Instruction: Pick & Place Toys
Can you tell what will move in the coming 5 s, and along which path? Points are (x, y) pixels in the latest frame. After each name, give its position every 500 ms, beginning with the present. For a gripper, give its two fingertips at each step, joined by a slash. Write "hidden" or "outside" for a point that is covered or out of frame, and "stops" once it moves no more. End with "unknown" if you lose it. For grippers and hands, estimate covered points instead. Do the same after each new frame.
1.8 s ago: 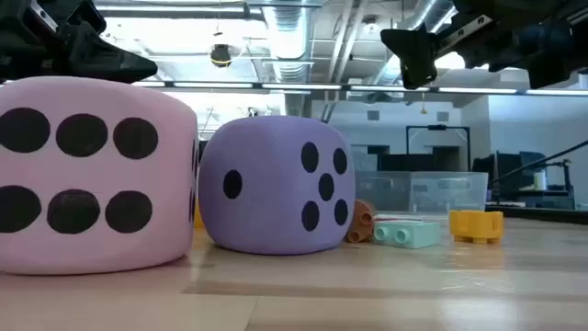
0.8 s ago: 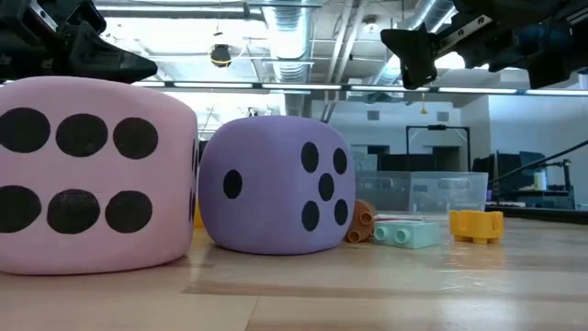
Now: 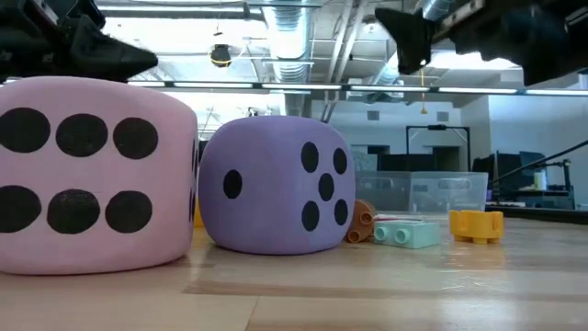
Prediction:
robot's left gripper: (157, 56)/(157, 55) (157, 29)/(156, 28) (159, 46)/(150, 33) (184, 0)/outside outside (126, 110)/(78, 69) (57, 206)/(8, 188) (83, 215)/(46, 207) (99, 230)/(65, 225) (109, 220)/(85, 211) (169, 81)/(158, 43)
robot's right gripper: outside/(375, 2) outside outside outside outside/(307, 8) outside/(279, 47) outside/(269, 33) outside/(271, 31) outside/(275, 39) outside/(275, 38) outside

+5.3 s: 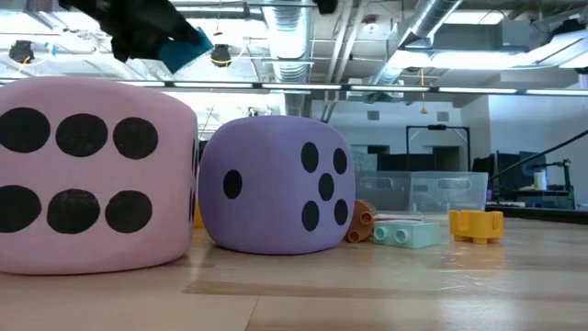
teal toy block: (185, 50) (210, 93) (229, 120) hidden hidden hidden hidden hidden hidden hidden hidden
robot's left gripper: (196, 61)/(206, 46) (215, 100)/(232, 93) (232, 114)/(248, 104) (251, 107)/(259, 89) (245, 39)/outside (161, 125)/(158, 98) outside/(6, 138) outside outside outside outside
robot's right gripper: outside outside outside outside outside/(353, 2) (320, 20)/(338, 48) (319, 19)/(338, 49) (323, 24)/(342, 54) stops

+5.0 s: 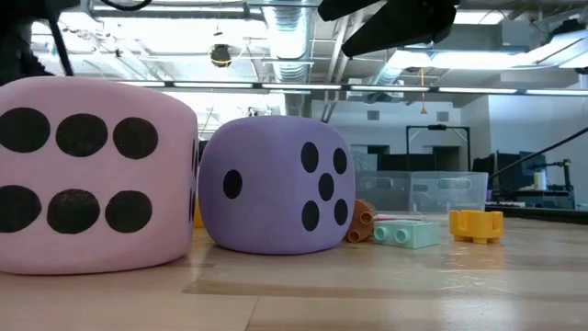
robot's left gripper: outside (12, 170)/(24, 150) (98, 67)/(98, 66) (128, 44)/outside outside (125, 19)/outside (40, 121)/outside (17, 190)/outside (30, 146)/outside (36, 200)/(12, 189) (32, 203)/(6, 184)
robot's right gripper: (323, 20)/(343, 53) (322, 20)/(343, 53) (320, 23)/(341, 54) (320, 22)/(341, 54) (309, 35)/(333, 62) (301, 42)/(328, 66) stops

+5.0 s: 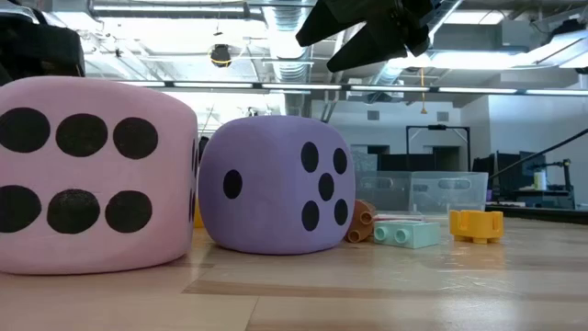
yellow toy block: hidden hidden hidden hidden hidden hidden hidden (138, 84) (173, 87) (231, 92) (229, 120)
robot's left gripper: (32, 203)/(6, 184) outside (5, 202)/outside (4, 252)/outside (22, 247)/outside (48, 233)/(23, 249) (67, 220)/(52, 233) (110, 146)/(99, 136) (180, 81)/(199, 82) (230, 98)/(247, 94) (227, 106)/(245, 100)

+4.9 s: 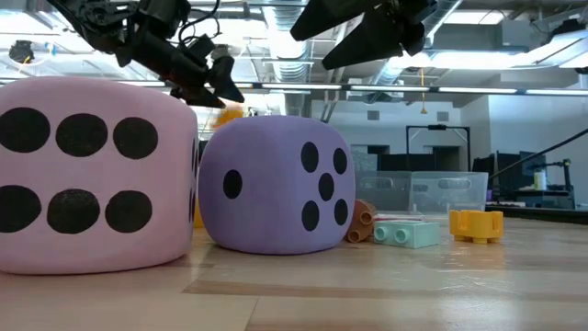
robot's left gripper: (227, 106)/(244, 100) (245, 109)/(256, 90) (236, 100)/(210, 80) (207, 136)/(173, 154) (187, 167)/(149, 183) (201, 172)/(159, 184) (193, 177)/(149, 186) (217, 170)/(180, 182) (206, 171)/(167, 185) (207, 170)/(158, 186) (187, 180)/(125, 187)
robot's right gripper: (295, 39)/(323, 66) (295, 36)/(323, 64) (297, 35)/(324, 63) (293, 42)/(321, 68) (293, 44)/(320, 68) (293, 47)/(320, 69) (293, 51)/(320, 71) (294, 52)/(321, 72) (294, 55)/(321, 74) (294, 55)/(321, 74) (292, 60)/(320, 78)

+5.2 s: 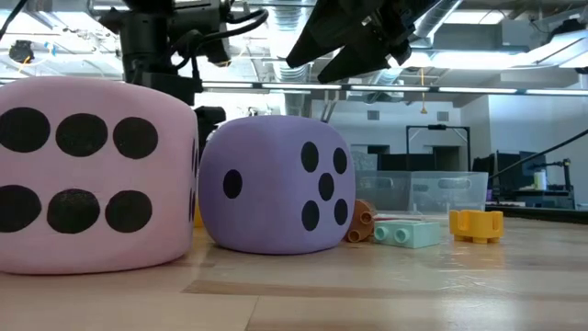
robot's left gripper: (194, 179)/(133, 187) (201, 182)/(144, 187) (198, 191)/(140, 198) (203, 194)/(146, 202) (195, 210)/(138, 217) (199, 182)/(146, 176) (181, 200)/(124, 204) (177, 208)/(121, 216) (193, 200)/(146, 215) (183, 203)/(150, 213) (196, 166)/(171, 178)
robot's right gripper: (292, 64)/(319, 80) (296, 76)/(323, 89) (300, 91)/(327, 103) (297, 88)/(325, 101) stops

